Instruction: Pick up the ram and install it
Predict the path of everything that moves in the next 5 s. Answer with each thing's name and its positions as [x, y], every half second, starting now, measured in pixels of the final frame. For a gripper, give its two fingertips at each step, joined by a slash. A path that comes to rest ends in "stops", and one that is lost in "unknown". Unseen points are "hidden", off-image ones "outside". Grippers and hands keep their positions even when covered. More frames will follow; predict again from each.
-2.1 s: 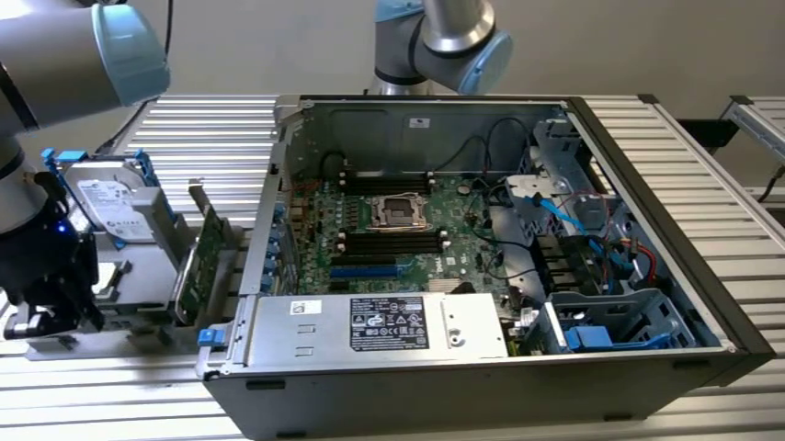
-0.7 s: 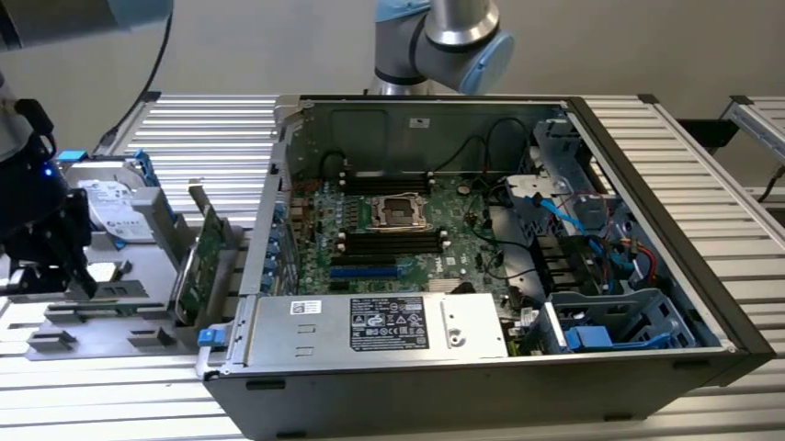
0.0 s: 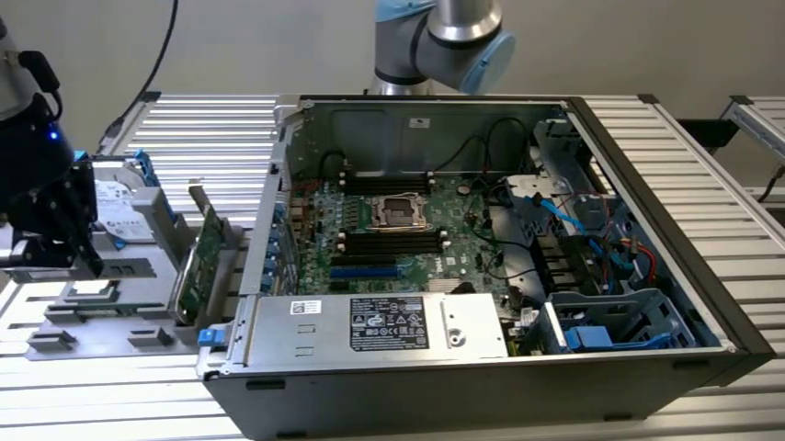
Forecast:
green RAM stick: [81, 271] [92, 258] [107, 247] [125, 236] [144, 224] [165, 211] [188, 199] [217, 189] [242, 181] [272, 176] [300, 172]
gripper: [90, 273]/[88, 276] [102, 258]/[100, 262] [121, 249]/[119, 252] [139, 237]/[138, 241] [158, 225]/[157, 228] [178, 212]/[177, 215] [201, 200]/[200, 203] [226, 191]/[225, 194] [257, 183]/[257, 186] [284, 177]/[284, 180] [311, 173]/[311, 176]

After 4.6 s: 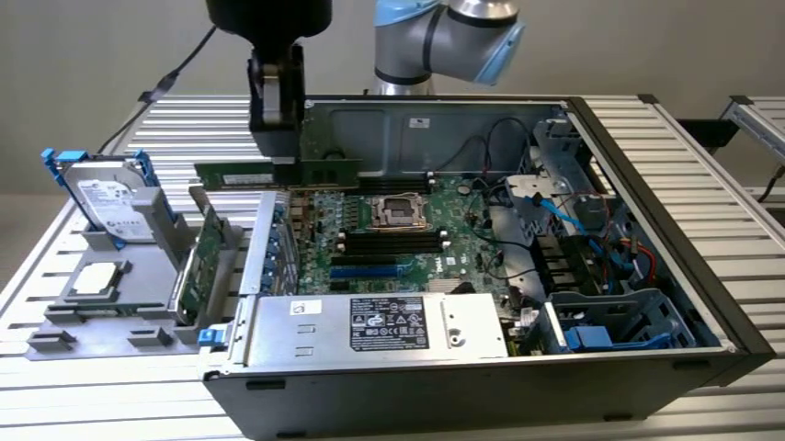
green RAM stick: [278, 175] [305, 171] [330, 167] [351, 160] [364, 153] [374, 146] [386, 139] [395, 135] [402, 135] [409, 134] [411, 135]
gripper: [289, 177]/[289, 180] [316, 173]/[316, 176] [343, 169]/[343, 172] [365, 164]/[365, 167] [372, 154]/[373, 156] [381, 145]/[382, 148] [393, 139]/[394, 141] [405, 134]/[406, 136] [417, 131]/[418, 133] [417, 133]/[418, 135] [415, 137]/[416, 139]

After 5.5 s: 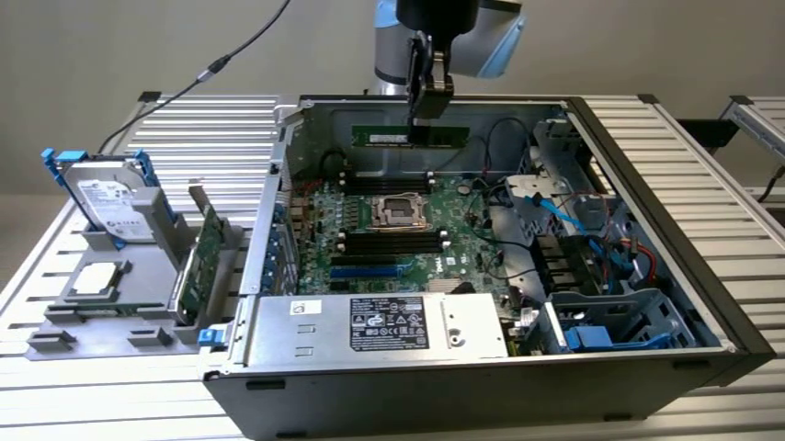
green RAM stick: [410, 137] [410, 137] [410, 137] [410, 137] [409, 135] [408, 138] [408, 145] [407, 151] [404, 158] [400, 165] [398, 171]
gripper: [415, 137]/[415, 139] [415, 137]/[415, 139] [415, 137]/[415, 139] [415, 137]/[415, 139] [414, 134]/[414, 136] [414, 138]/[414, 140] [412, 143]/[413, 145] [412, 151]/[412, 153] [409, 160]/[410, 162] [404, 167]/[405, 169] [403, 173]/[403, 175]

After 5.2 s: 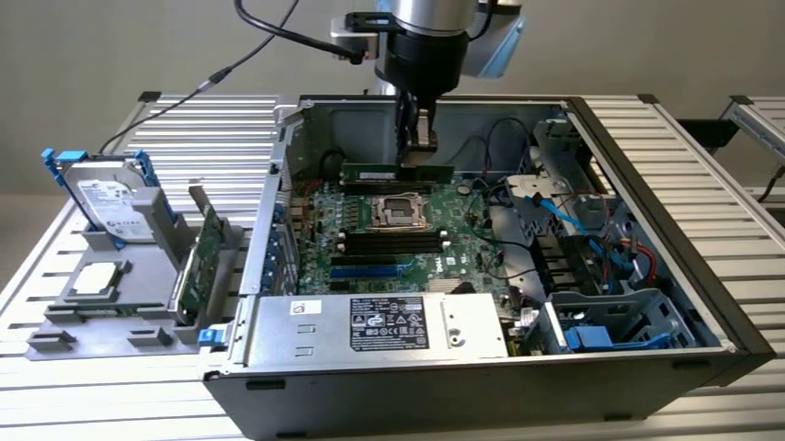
green RAM stick: [397, 174] [396, 179] [399, 185] [400, 191] [400, 196] [399, 201] [399, 207] [399, 212] [396, 226] [394, 237] [394, 238]
gripper: [403, 175]/[403, 177] [403, 181]/[403, 183] [404, 186]/[405, 188] [405, 192]/[406, 194] [405, 197]/[405, 199] [405, 202]/[405, 205] [404, 208]/[405, 210] [404, 213]/[404, 215] [403, 221]/[404, 224] [400, 236]/[401, 238] [400, 237]/[400, 239]

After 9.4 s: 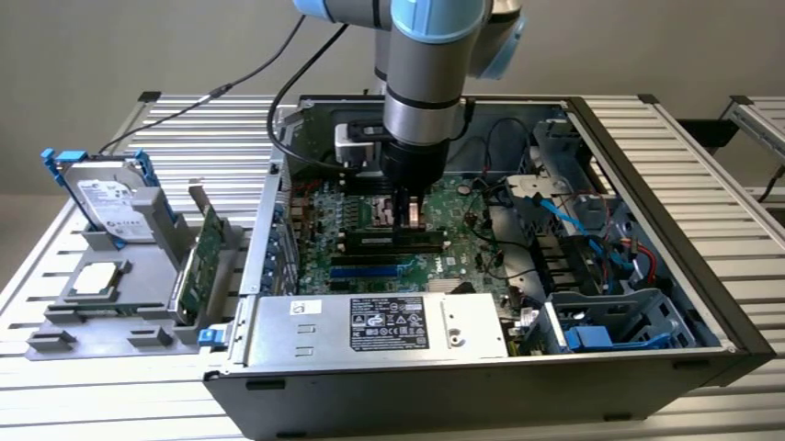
gripper: [399, 239]/[400, 241] [399, 239]/[399, 241] [399, 239]/[399, 242] [399, 239]/[399, 242] [398, 238]/[399, 245] [398, 232]/[400, 249] [398, 227]/[400, 243] stops

